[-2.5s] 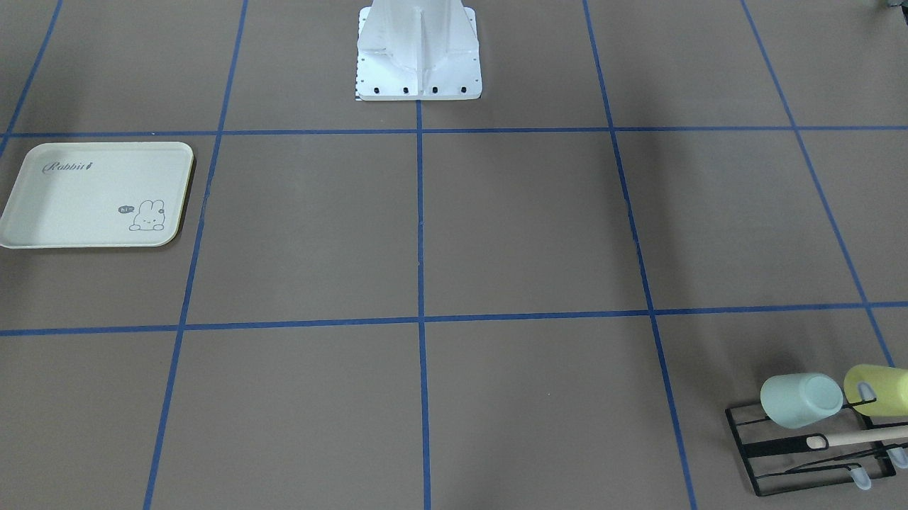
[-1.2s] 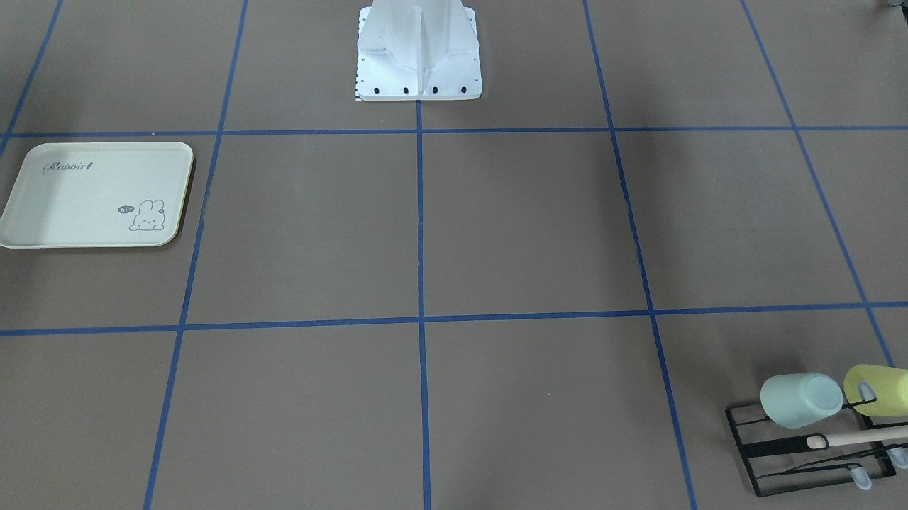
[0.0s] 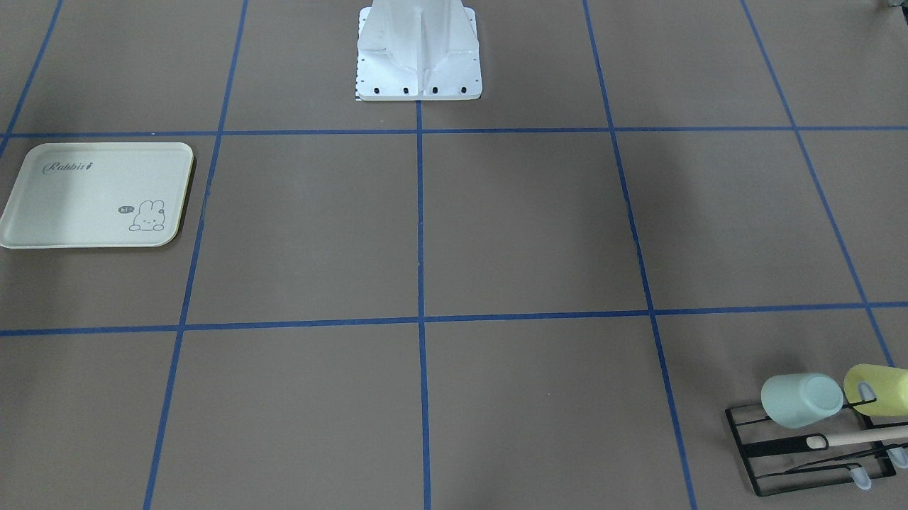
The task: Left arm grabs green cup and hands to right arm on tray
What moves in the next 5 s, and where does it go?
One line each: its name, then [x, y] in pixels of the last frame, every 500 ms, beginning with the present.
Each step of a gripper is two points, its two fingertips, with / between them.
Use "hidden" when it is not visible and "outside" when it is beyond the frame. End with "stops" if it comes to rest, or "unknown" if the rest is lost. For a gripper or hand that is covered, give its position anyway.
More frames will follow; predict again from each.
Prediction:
robot's left gripper: outside outside/[884, 275] [906, 350]/[841, 346] [867, 385]/[802, 383] [855, 396]/[790, 394] [843, 396]/[778, 393] [837, 393]/[773, 390] [838, 392]/[774, 389] [840, 392]/[776, 389] [838, 393]/[783, 391] [846, 397]/[801, 396]

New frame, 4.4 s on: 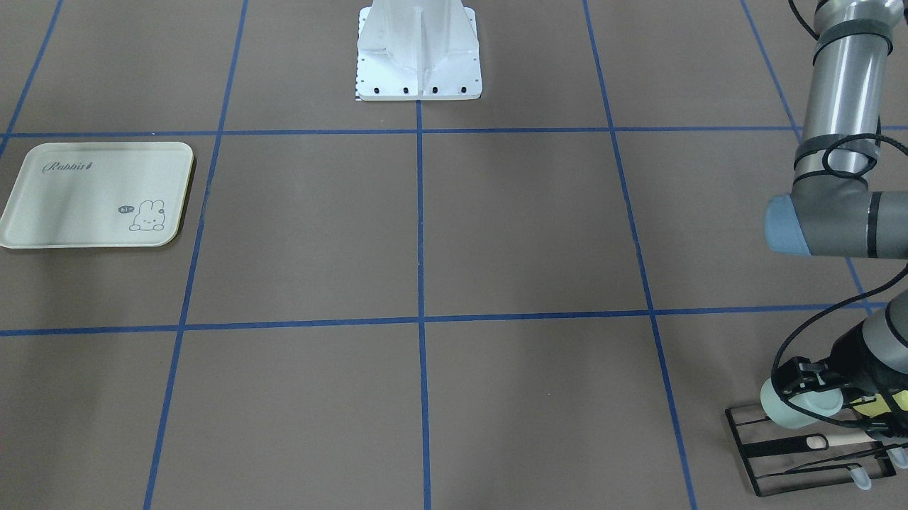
pale green cup: [800, 399] [811, 403] [824, 402] [837, 400] [838, 363] [832, 316] [794, 312] [734, 301] [647, 277] [565, 219] [525, 169]
robot's left gripper: [839, 393]/[781, 390] [841, 396]/[797, 394] [857, 400]/[811, 398] [872, 396]/[825, 394] [885, 351]/[836, 349] [871, 304]/[822, 301] [841, 300]/[798, 300] [771, 289]/[736, 290] [675, 264]/[648, 263] [594, 212]/[574, 206] [532, 142]/[512, 132]
robot's right gripper: outside outside outside outside outside outside [15, 262]/outside [116, 260]/[60, 282] [180, 228]/[137, 254] [224, 181]/[194, 216] [282, 128]/[268, 174]

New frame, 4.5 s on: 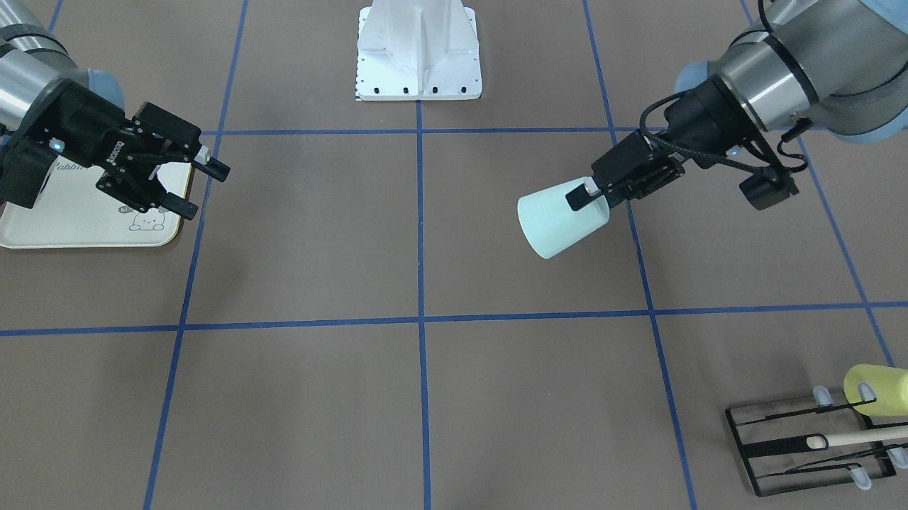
pale green cup: [562, 217] [524, 167] [486, 118] [447, 69] [433, 55] [419, 42] [412, 37] stops
robot's left gripper: [591, 209]/[571, 203] [529, 139]/[510, 129] [496, 95]/[475, 82] [479, 69]/[459, 53] [466, 53]/[449, 35] [450, 46]/[431, 28] [438, 39]/[419, 21] stops
robot's right gripper: [226, 179]/[197, 214] [284, 126]/[271, 172] [337, 68]/[337, 124] [361, 22]/[377, 82] [360, 5]/[383, 65] outside/[390, 60] outside/[398, 53] outside/[405, 48] [394, 4]/[406, 37] stops

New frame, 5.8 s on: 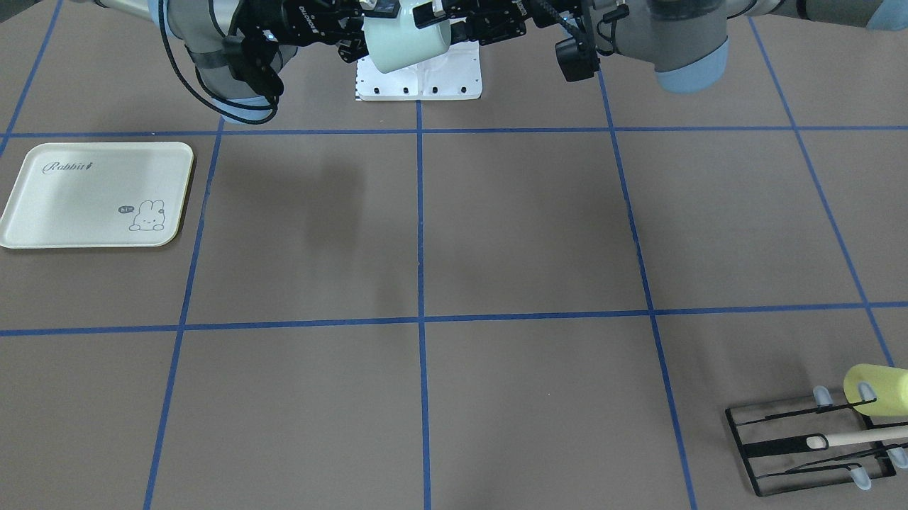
pale green cup: [406, 34] [405, 37] [403, 36] [400, 33] [380, 47] [317, 105] [248, 170] [180, 234] [97, 258] [46, 269] [34, 242]
robot's left gripper: [436, 39]/[417, 20] [444, 39]/[417, 11] [442, 34]/[414, 3] [447, 38]/[420, 5] [464, 50]/[438, 18] [525, 93]/[498, 60] [617, 160]/[582, 134] [757, 209]/[714, 186] [897, 234]/[832, 216] outside/[893, 195] outside
robot's right gripper: [396, 9]/[403, 27] [397, 9]/[403, 24] [398, 15]/[400, 19] [391, 11]/[393, 15] [372, 25]/[374, 28] [350, 91]/[351, 94] [295, 170]/[295, 172] [205, 229]/[204, 230] [115, 254]/[113, 255] [74, 264]/[71, 265] [48, 249]/[45, 250]

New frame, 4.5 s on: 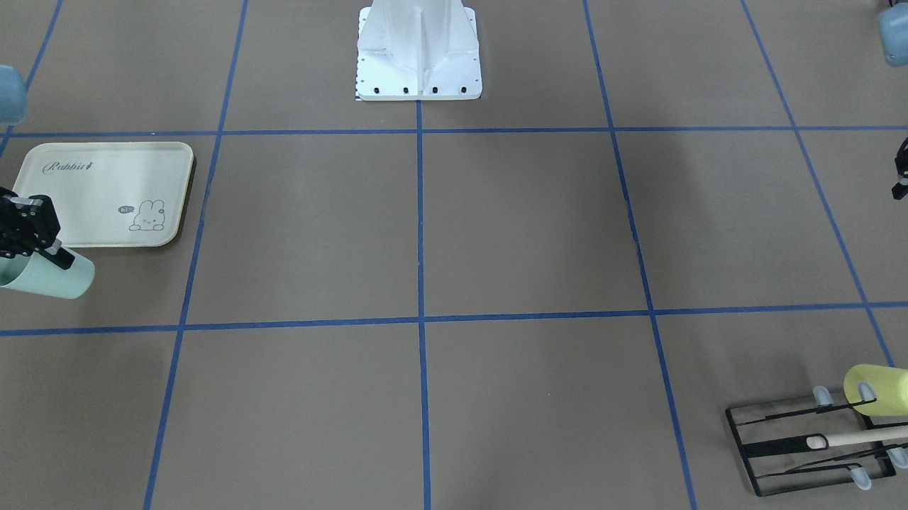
pale green cup: [44, 269] [34, 240] [25, 213] [40, 201] [54, 190] [68, 189] [78, 193] stops
robot's left gripper: outside/[895, 194] outside outside stops
robot's right gripper: [73, 264]/[70, 265] [47, 247]/[44, 248] [49, 208]/[46, 209] [66, 193]/[63, 193] [86, 186]/[83, 186] [102, 183]/[80, 187] [114, 177]/[57, 186] [75, 180]/[12, 190] outside outside outside

